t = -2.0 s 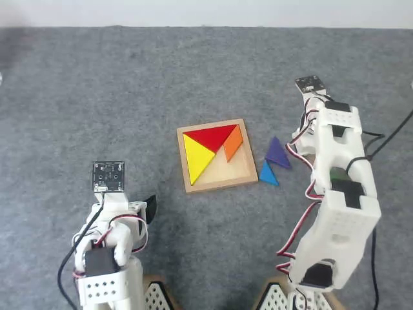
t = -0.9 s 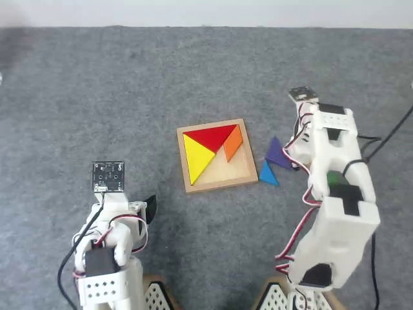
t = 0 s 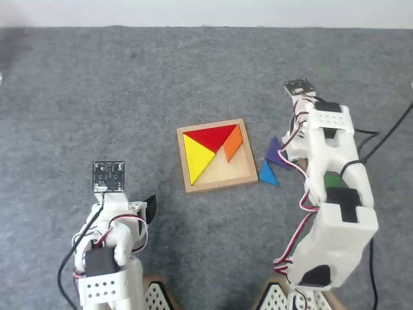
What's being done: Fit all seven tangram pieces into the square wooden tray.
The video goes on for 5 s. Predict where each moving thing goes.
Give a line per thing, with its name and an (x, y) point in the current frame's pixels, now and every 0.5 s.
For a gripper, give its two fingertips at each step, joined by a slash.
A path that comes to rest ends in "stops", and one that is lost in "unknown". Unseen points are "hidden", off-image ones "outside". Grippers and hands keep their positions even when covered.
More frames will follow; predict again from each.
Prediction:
right gripper: (296, 161)/(315, 155) (294, 154)/(312, 147) (292, 160)/(309, 149) (292, 158)/(308, 147) (295, 165)/(310, 155) (296, 168)/(309, 158) (295, 165)/(305, 156) (296, 165)/(305, 157) (263, 164)/(268, 153) (233, 165)/(230, 155) (225, 167)/(216, 159)

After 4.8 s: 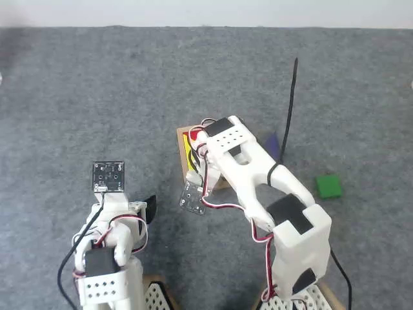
right gripper: (226, 168)/(217, 159) (225, 167)/(215, 160) (223, 166)/(212, 162) (225, 166)/(213, 162) (228, 167)/(217, 161) (228, 169)/(220, 161) (218, 172)/(219, 163) (213, 175)/(220, 165) (218, 169)/(226, 160) (221, 162)/(229, 153) (223, 150)/(234, 141)

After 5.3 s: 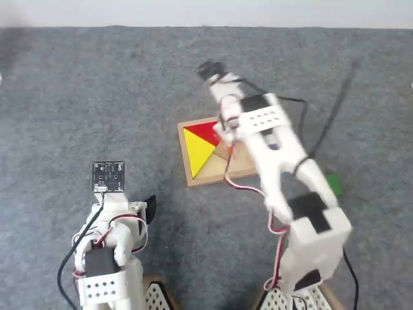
small tan triangle: (223, 151) (223, 151) (223, 151) (223, 151) (224, 152) (225, 152) (227, 151) (227, 152) (229, 150) stops
large yellow triangle: (197, 151) (197, 151) (197, 151) (198, 151) (199, 152) (201, 153) (203, 153) (203, 154) (206, 153) stops
orange parallelogram: (234, 137) (234, 137) hidden hidden hidden (237, 140) (240, 143) hidden (244, 135) (245, 134) hidden
right gripper: (229, 139)/(241, 132) (268, 134)/(278, 129) (248, 139)/(256, 135) (233, 144)/(240, 140) (241, 148)/(247, 144) (243, 149)/(249, 145) (237, 145)/(243, 142) (237, 148)/(243, 144) (243, 148)/(249, 145) (249, 146)/(255, 143) (248, 144)/(254, 141)

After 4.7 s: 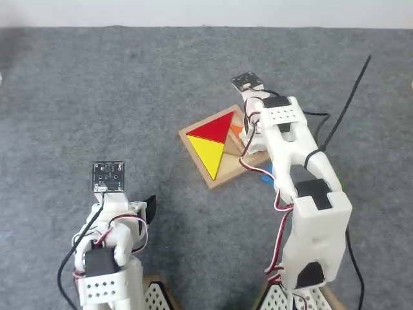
small tan triangle: (232, 148) (232, 148) (232, 149) (232, 149) (232, 150) (230, 152) (226, 159) (220, 163) (215, 162) stops
square wooden tray: (224, 145) (224, 145) (224, 145) (224, 145) (224, 145) (222, 147) (221, 148) (219, 149) (215, 149) stops
large red triangle: (215, 130) (215, 130) (215, 130) (215, 130) (215, 130) (214, 131) (213, 132) (211, 132) (207, 132) stops
large yellow triangle: (208, 152) (208, 152) (208, 152) (208, 152) (208, 152) (206, 154) (205, 154) (201, 154) (196, 153) stops
orange parallelogram: (246, 134) hidden hidden hidden hidden (244, 142) hidden hidden (241, 148) stops
right gripper: (252, 145)/(257, 142) (246, 143)/(252, 140) (240, 140)/(246, 137) (238, 139)/(243, 137) (238, 140)/(244, 137) (235, 142)/(240, 139) (230, 149)/(236, 146) (231, 150)/(236, 147) (229, 146)/(235, 143) (231, 143)/(237, 141) (233, 144)/(238, 142)

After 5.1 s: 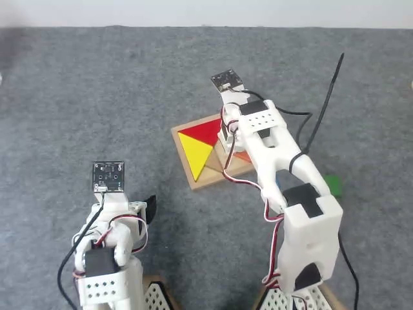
orange parallelogram: (241, 150) (234, 139) (233, 140) (233, 141) (232, 140) (231, 137) (230, 135) hidden hidden hidden (231, 134)
right gripper: (233, 145)/(239, 142) (226, 132)/(232, 130) (227, 136)/(232, 134) (227, 140)/(233, 137) (227, 140)/(233, 138) (227, 131)/(233, 129) (227, 134)/(233, 132) (222, 164)/(228, 162) (223, 163)/(229, 160) (220, 162)/(226, 159) (215, 167)/(221, 164)

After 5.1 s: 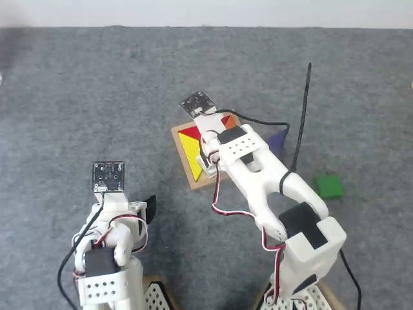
small tan triangle: (216, 163) (219, 161) (221, 159) (221, 161) (225, 161) (228, 158) (226, 157) (225, 161) hidden (227, 159) (228, 156)
right gripper: (214, 169)/(220, 165) (215, 158)/(221, 155) (223, 148)/(229, 145) (220, 156)/(226, 153) (224, 157)/(230, 154) (228, 154)/(234, 152) (221, 147)/(227, 145) (219, 158)/(225, 155) (212, 165)/(218, 162) (220, 154)/(226, 151) (228, 143)/(234, 141)

